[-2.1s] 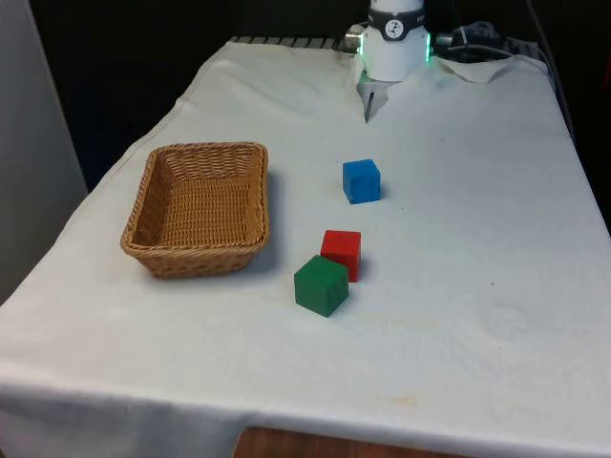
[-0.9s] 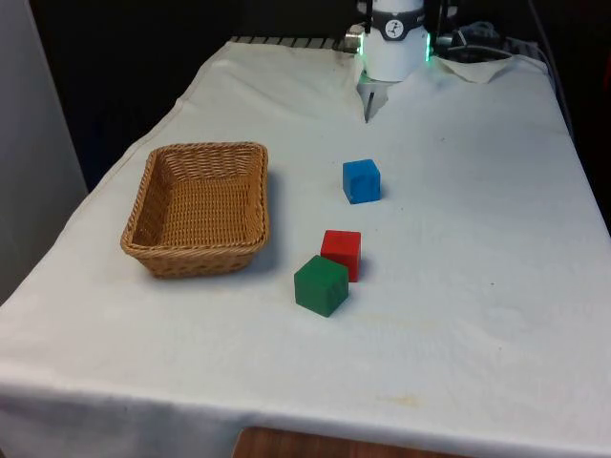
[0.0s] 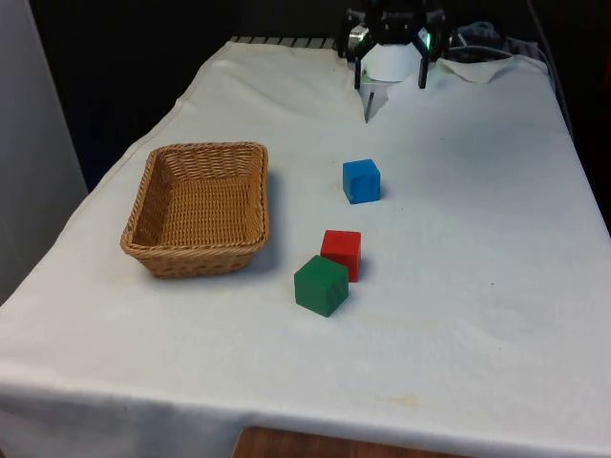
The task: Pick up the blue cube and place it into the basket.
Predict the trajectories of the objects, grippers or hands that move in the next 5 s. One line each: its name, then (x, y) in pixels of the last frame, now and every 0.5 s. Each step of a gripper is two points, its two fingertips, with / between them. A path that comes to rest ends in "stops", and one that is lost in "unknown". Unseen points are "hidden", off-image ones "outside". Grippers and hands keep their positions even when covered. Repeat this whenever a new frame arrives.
blue cube: (362, 181) (362, 181) (362, 181) (362, 181) (362, 181) (362, 181) (362, 181) (361, 176) (359, 161) (357, 139) (354, 109)
black two-finger gripper: (357, 90)/(422, 89) (348, 120)/(410, 118) (345, 148)/(405, 146) (341, 161)/(400, 160) (335, 166)/(393, 165) (331, 173)/(388, 173) (337, 180)/(385, 179) (343, 179)/(379, 178) (340, 165)/(378, 165) (338, 142)/(377, 142) (333, 113)/(376, 114)

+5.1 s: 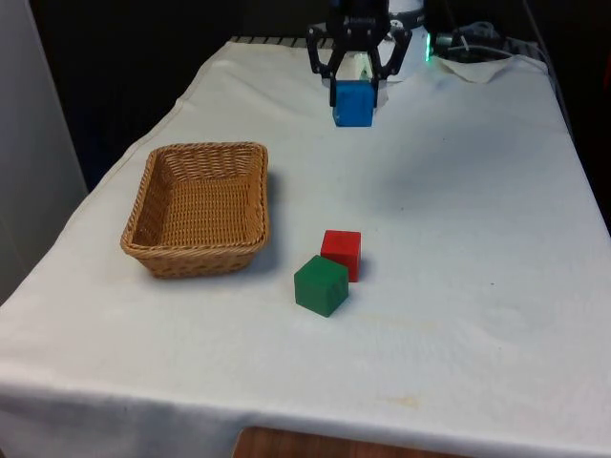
blue cube: (353, 103) (343, 75) (315, 59) (278, 61) (241, 68) (208, 84) (182, 108) (179, 137) (189, 164) (197, 186) (198, 196)
black two-finger gripper: (332, 107)/(375, 108) (320, 78)/(365, 80) (292, 60)/(338, 64) (255, 62)/(301, 67) (219, 68)/(264, 75) (186, 82)/(230, 90) (160, 106)/(202, 116) (158, 135)/(199, 145) (169, 162)/(209, 171) (177, 183)/(216, 191) (174, 190)/(221, 198)

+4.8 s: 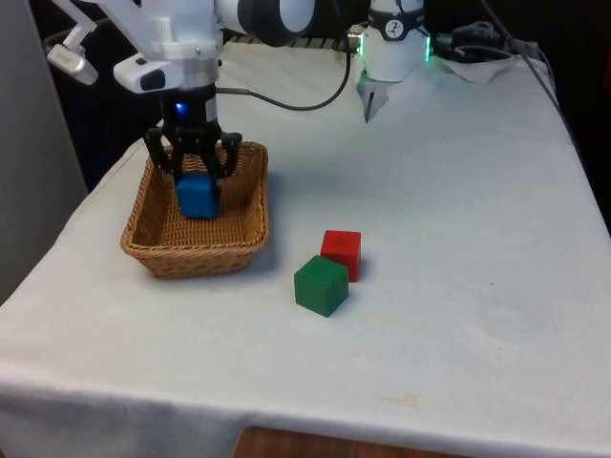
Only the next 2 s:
black two-finger gripper: (179, 191)/(216, 199) (168, 188)/(228, 196) (165, 180)/(227, 187) (164, 153)/(228, 158) (174, 136)/(241, 139)

